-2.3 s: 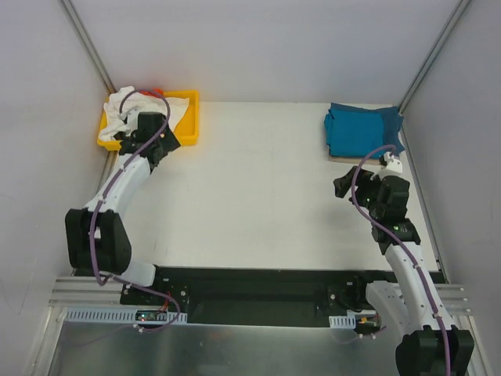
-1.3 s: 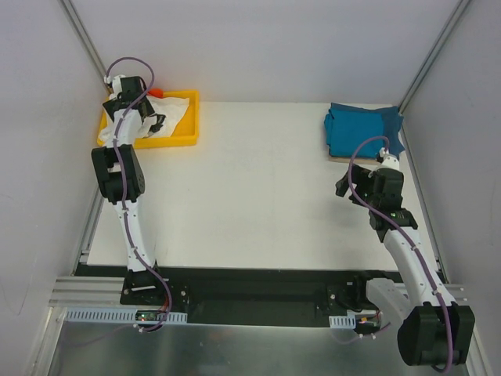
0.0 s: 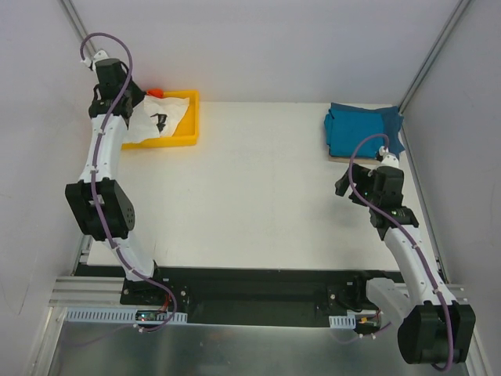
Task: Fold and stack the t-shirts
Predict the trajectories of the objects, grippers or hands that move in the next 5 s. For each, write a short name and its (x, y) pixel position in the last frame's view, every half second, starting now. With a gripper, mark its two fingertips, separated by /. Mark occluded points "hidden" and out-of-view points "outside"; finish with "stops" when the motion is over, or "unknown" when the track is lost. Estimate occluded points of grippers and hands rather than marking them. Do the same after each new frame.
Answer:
white t-shirt: (145, 116) (149, 108) (172, 129) (228, 147) (264, 175) (263, 202) (258, 207) (258, 207) (258, 207) (258, 206) (256, 202)
robot's left gripper: (140, 92)/(141, 92) (150, 70)/(151, 69) (170, 47)/(171, 47) (257, 54)/(257, 55) (264, 83)/(265, 83) (192, 187)/(193, 187) (180, 202)/(181, 201) (185, 204)/(186, 204) (186, 202)/(187, 201) (184, 200)/(185, 200) (179, 190)/(180, 190)
robot's right gripper: (337, 183)/(361, 191) (337, 181)/(361, 188) (337, 180)/(361, 188) (338, 180)/(363, 187) (339, 181)/(363, 188) (321, 184)/(344, 189) (260, 156)/(282, 149) (241, 158)/(261, 150) (241, 157)/(258, 149) (248, 154)/(250, 153) (258, 145)/(258, 145)

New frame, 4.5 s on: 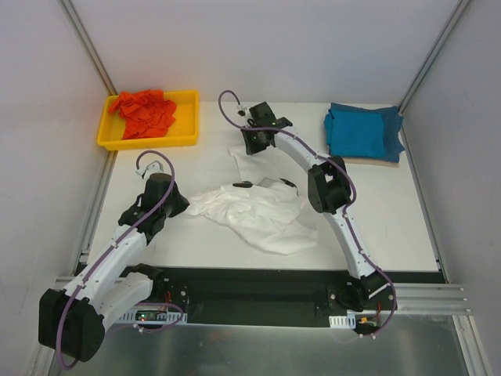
white t-shirt: (258, 206) (256, 202) (227, 157) (249, 182) (264, 206) (263, 215) stops
robot's left gripper: (184, 200)/(185, 200) (179, 190)/(180, 190) (145, 144)/(146, 144) (76, 144)/(76, 144) (155, 151)/(159, 149) (149, 180)/(173, 164) (146, 218)/(160, 200) (157, 213)/(162, 205) (166, 202)/(166, 202) (163, 206)/(163, 206) (161, 205)/(162, 205)
robot's right gripper: (248, 154)/(250, 153) (258, 145)/(258, 145) (318, 76)/(318, 76) (431, 85)/(431, 85) (373, 120)/(380, 120) (352, 160)/(381, 161) (341, 176)/(369, 183) (342, 177)/(370, 185) (342, 182)/(371, 189) (314, 227)/(341, 228) (315, 248)/(335, 252)

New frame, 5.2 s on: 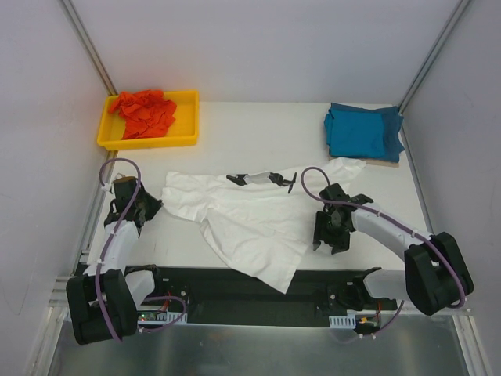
white t-shirt: (263, 215) (263, 215) (257, 207) (265, 188) (269, 181) (235, 201) (274, 210) (281, 206) (280, 202) (259, 191) (224, 253)
robot's left gripper: (160, 203)/(160, 203) (160, 200)/(161, 200) (153, 158)/(154, 158) (115, 106)/(116, 106) (26, 107)/(27, 108) (17, 57)/(18, 57) (190, 110)/(191, 110) (205, 118)/(206, 118) (190, 126)/(190, 126) (110, 130)/(111, 130) (19, 143)/(20, 143)
robot's right gripper: (315, 248)/(332, 252) (328, 248)/(329, 248) (344, 183)/(345, 183) (414, 134)/(414, 134) outside (492, 134)/(492, 134) (380, 149)/(380, 150) (362, 153)/(362, 153) (374, 147)/(374, 147) (416, 156)/(416, 156) (445, 182)/(446, 182)

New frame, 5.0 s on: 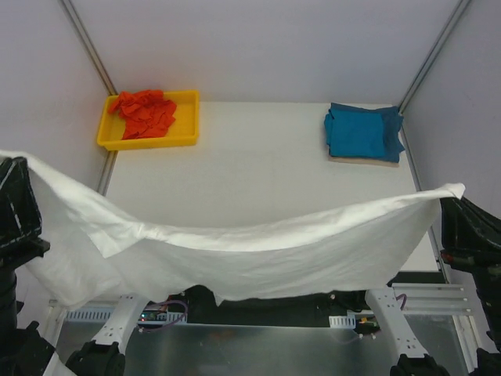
white t-shirt: (223, 255) (247, 219) (256, 223) (259, 219) (260, 223) (260, 227) stops
robot's left gripper: (19, 142)/(21, 143) (177, 95)/(177, 95) (209, 133)/(210, 133) (205, 141)/(206, 141) (198, 162)/(198, 162) (191, 183)/(191, 182) (191, 203)/(192, 203) (192, 207)/(193, 206) (200, 181)/(201, 181) (199, 176)/(200, 176) (204, 183)/(204, 182)
robot's right gripper: (445, 182)/(445, 182) (368, 140)/(368, 140) (348, 162)/(348, 162) (352, 164)/(352, 164) (358, 171)/(359, 171) (362, 173)/(362, 173) (365, 185)/(365, 185) (350, 193)/(377, 199) (292, 189)/(314, 187) (228, 212)/(242, 205) (219, 213)/(228, 208)

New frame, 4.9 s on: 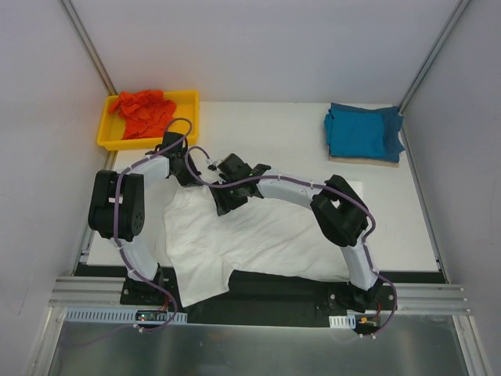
white t-shirt: (260, 229) (260, 229) (260, 229) (260, 229) (260, 229) (260, 229) (260, 229) (261, 228) (262, 217) (262, 214) (262, 212)
robot's left gripper: (203, 183)/(204, 183) (204, 182)/(204, 182) (203, 184)/(203, 184) (203, 196)/(203, 196) (205, 214)/(205, 214) (189, 234)/(210, 218) (197, 197)/(218, 183) (199, 189)/(219, 175) (199, 173)/(218, 158) (194, 168)/(213, 154) (180, 221)/(204, 207)
robot's right gripper: (219, 214)/(229, 209) (222, 208)/(226, 205) (226, 206)/(226, 206) (230, 209)/(230, 209) (237, 221)/(237, 221) (234, 235)/(250, 219) (277, 192)/(300, 190) (321, 186)/(342, 195) (322, 173)/(343, 183) (331, 171)/(354, 180) (352, 172)/(374, 186)

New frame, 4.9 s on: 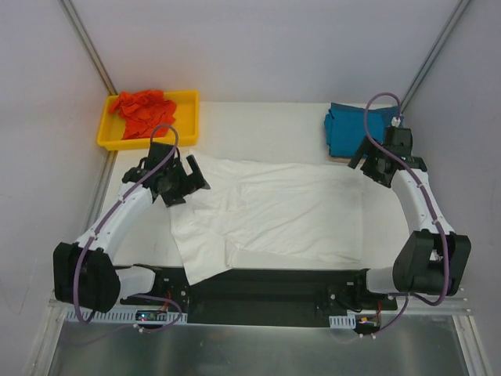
white t-shirt: (262, 212) (262, 212) (262, 212) (262, 212) (262, 212) (263, 211) (264, 209) (264, 208) (264, 208) (265, 206) (267, 198)
robot's left gripper: (184, 200)/(208, 186) (183, 262)/(206, 250) (186, 280)/(199, 275) (191, 283)/(199, 279) (197, 279)/(198, 279) (203, 258)/(204, 258) (205, 247)/(205, 247) (206, 243)/(207, 242) (205, 242)/(205, 242) (204, 233)/(205, 233) (210, 203)/(210, 203)
robot's right gripper: (351, 166)/(374, 178) (350, 169)/(372, 183) (350, 169)/(372, 183) (351, 172)/(372, 187) (352, 190)/(375, 206) (334, 241)/(353, 259) (335, 253)/(344, 262) (336, 258)/(346, 266) (339, 255)/(345, 258) (340, 246)/(341, 247) (340, 223)/(341, 224)

